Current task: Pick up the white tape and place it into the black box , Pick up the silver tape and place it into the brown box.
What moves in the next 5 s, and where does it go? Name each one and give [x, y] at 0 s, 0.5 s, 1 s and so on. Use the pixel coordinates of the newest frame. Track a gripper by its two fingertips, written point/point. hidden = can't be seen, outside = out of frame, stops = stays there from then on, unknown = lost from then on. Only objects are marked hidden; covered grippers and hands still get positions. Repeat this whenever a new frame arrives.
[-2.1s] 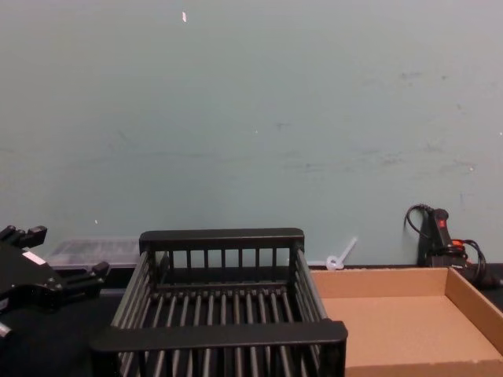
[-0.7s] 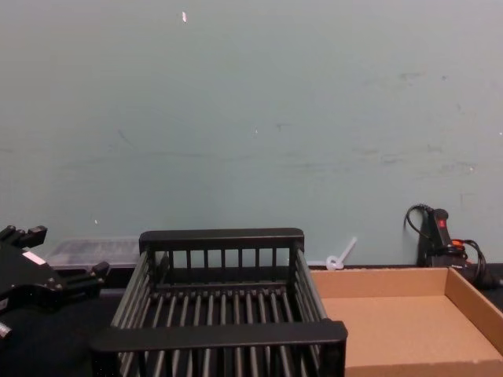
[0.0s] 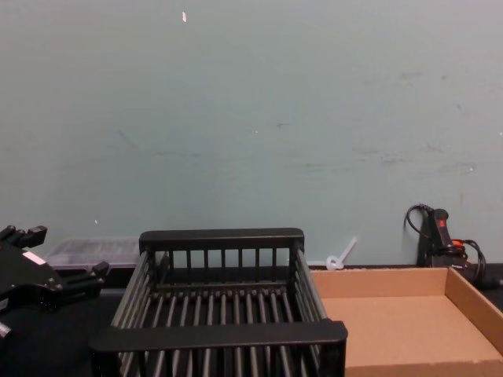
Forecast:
white tape roll: hidden hidden hidden [487, 341] [436, 294] [370, 273] [313, 267] [276, 261] [270, 270] [263, 307] [248, 344]
right gripper: outside outside outside outside [453, 270]/[459, 263] [386, 251]/[394, 245] [330, 244]/[338, 238] [293, 238]/[301, 233] [287, 237]/[297, 230] [281, 240]/[302, 226] [271, 246]/[310, 221]

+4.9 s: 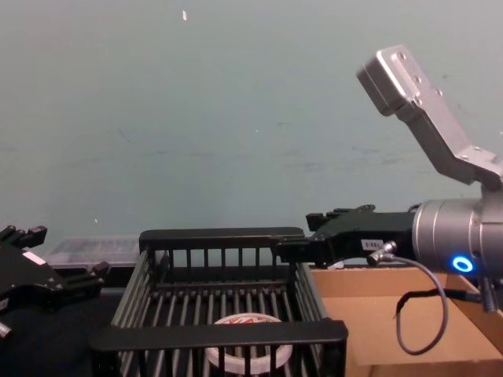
right gripper: [273, 245]/[309, 221] [266, 248]/[315, 218] [294, 235]/[343, 207] [345, 273]/[393, 250] [398, 323]/[443, 308] [452, 374]/[494, 366] outside outside outside outside outside

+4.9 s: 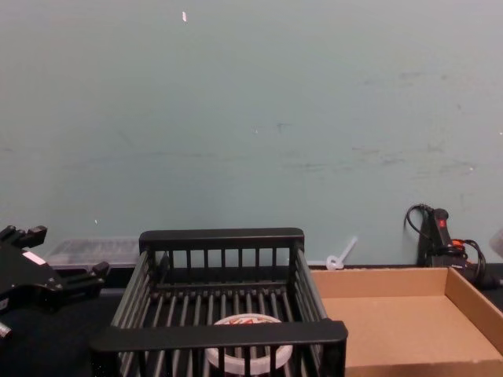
silver tape roll: hidden hidden hidden hidden hidden [426, 365] [442, 307] [442, 302] [439, 302] [437, 341] [438, 342]
right gripper: outside outside outside outside outside [428, 361]/[442, 354] [446, 288]/[460, 280] [446, 284]/[458, 276] [443, 285]/[456, 278] [439, 287]/[460, 276] [427, 291]/[471, 271]

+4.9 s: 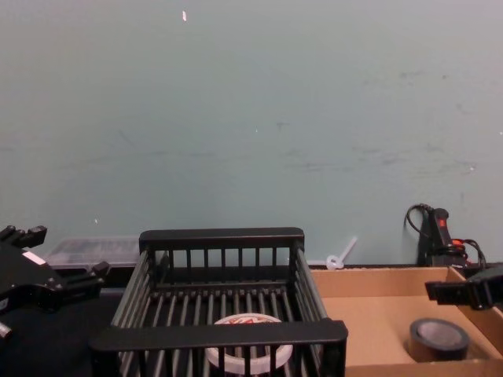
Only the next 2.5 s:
right gripper: [428, 291]/[470, 272] [422, 294]/[476, 269] [454, 247]/[495, 230] [474, 246]/[501, 232] [479, 259]/[501, 246] [478, 259]/[501, 246]

